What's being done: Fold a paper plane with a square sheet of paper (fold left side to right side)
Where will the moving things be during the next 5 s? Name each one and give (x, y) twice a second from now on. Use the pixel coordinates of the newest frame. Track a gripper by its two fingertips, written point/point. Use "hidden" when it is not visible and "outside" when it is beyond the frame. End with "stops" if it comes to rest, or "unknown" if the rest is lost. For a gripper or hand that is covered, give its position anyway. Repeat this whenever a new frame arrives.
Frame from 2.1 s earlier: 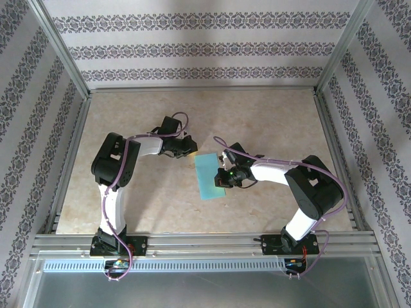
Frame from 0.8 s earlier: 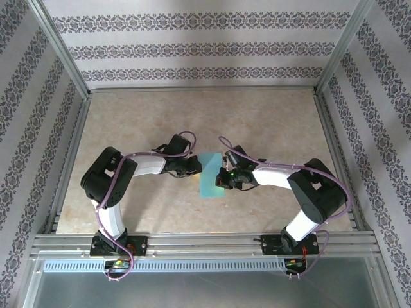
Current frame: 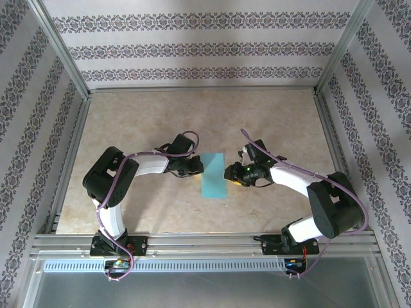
robot's left gripper: (201, 172)/(203, 172) (201, 172)/(203, 171) (201, 172)/(203, 171) (201, 172)/(203, 171) (198, 166)/(203, 165) (212, 181)/(221, 188) (223, 186)/(231, 198) (224, 189)/(225, 191) (223, 188)/(223, 188) (219, 189)/(219, 189) (219, 187)/(219, 187)
robot's right gripper: (224, 178)/(231, 181) (221, 183)/(225, 186) (219, 178)/(223, 181) (220, 169)/(223, 171) (222, 170)/(223, 171) (223, 170)/(224, 171) (224, 171)/(224, 171) (224, 170)/(225, 170) (227, 156)/(232, 160) (239, 173)/(239, 173) (225, 192)/(225, 192)

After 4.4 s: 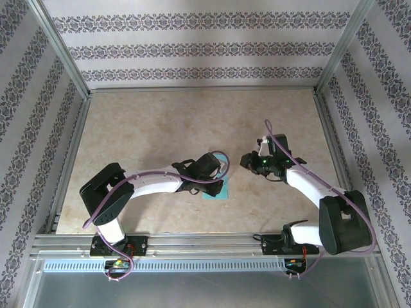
robot's left gripper: (219, 188)/(220, 188) (219, 186)/(219, 187) (217, 186)/(217, 186) (213, 184)/(214, 184) (209, 181)/(209, 181) stops
robot's right gripper: (239, 163)/(242, 164) (226, 191)/(226, 191) (225, 193)/(225, 193) (226, 193)/(226, 193) stops

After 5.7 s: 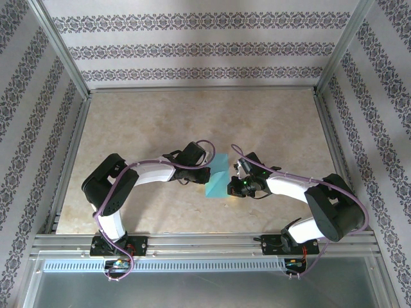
robot's left gripper: (207, 178)/(208, 178) (207, 178)/(208, 178) (208, 177)/(208, 177) (208, 177)/(209, 177) (209, 177)/(209, 177) (209, 177)/(209, 177) (209, 177)/(209, 177) (209, 177)/(209, 177) (209, 177)/(210, 177) (207, 166)/(207, 166) (215, 188)/(215, 188)
robot's right gripper: (229, 192)/(229, 193) (229, 192)/(229, 193) (229, 192)/(229, 193) (229, 192)/(229, 192) (227, 178)/(227, 178) (215, 176)/(215, 176) (215, 177)/(216, 177) (217, 180)/(218, 180) stops

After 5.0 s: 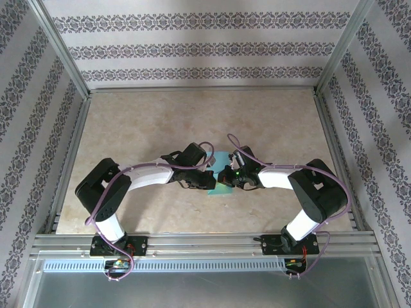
robot's left gripper: (215, 188)/(215, 188) (214, 191)/(214, 191) (213, 193)/(214, 193) (213, 194)/(213, 194) (206, 199)/(207, 199) (212, 188)/(212, 188) (209, 192)/(209, 192) (209, 190)/(209, 190) stops
robot's right gripper: (218, 181)/(218, 181) (218, 181)/(218, 181) (218, 181)/(218, 181) (218, 181)/(218, 181) (217, 182)/(217, 182) (217, 182)/(217, 182) (216, 182)/(217, 182) (215, 181)/(215, 181) (215, 181)/(216, 182) (224, 172)/(224, 172) (235, 164)/(235, 164)

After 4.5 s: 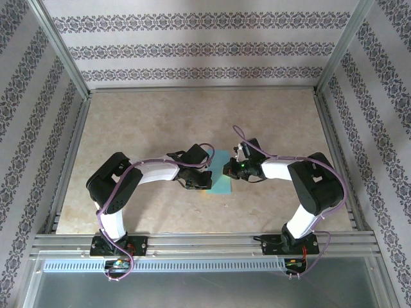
robot's left gripper: (209, 188)/(209, 188) (209, 188)/(209, 188) (209, 188)/(209, 188) (213, 184)/(213, 184) (217, 182)/(217, 182) (217, 182)/(217, 182) (215, 185)/(215, 185) (217, 186)/(217, 186) (216, 187)/(216, 187) (208, 194)/(208, 194) (199, 181)/(204, 180)
robot's right gripper: (223, 172)/(224, 173) (235, 165)/(235, 165) (221, 172)/(221, 172) (222, 174)/(222, 174) (222, 174)/(222, 174) (222, 174)/(222, 174) (221, 174)/(222, 175) (221, 174)/(221, 175) (221, 174)/(222, 174) (221, 174)/(221, 174) (221, 165)/(227, 168)

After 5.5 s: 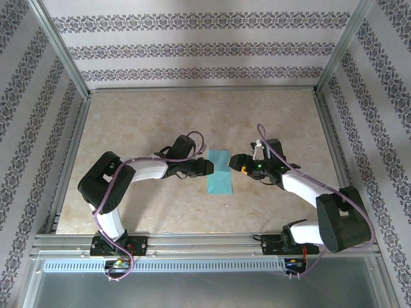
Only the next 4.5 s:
light blue paper sheet: (219, 172) (218, 170) (217, 169) (219, 161) (224, 138) (226, 115) (221, 118) (217, 121) (209, 131) (198, 142)
robot's left gripper: (209, 172)/(214, 171) (210, 169)/(210, 169) (209, 167)/(209, 167) (204, 165)/(208, 165) (183, 145)/(197, 142) (207, 134)/(210, 131) (212, 133)/(213, 131) (212, 132)/(212, 132) (205, 144)/(206, 144) (184, 159)/(184, 160)
robot's right gripper: (229, 163)/(241, 169) (230, 168)/(237, 172) (216, 171)/(222, 174) (216, 167)/(216, 167) (226, 137)/(227, 137) (222, 120)/(222, 120) (219, 121)/(219, 121) (219, 121)/(220, 122) (240, 133)/(249, 135) (258, 149)/(278, 154)

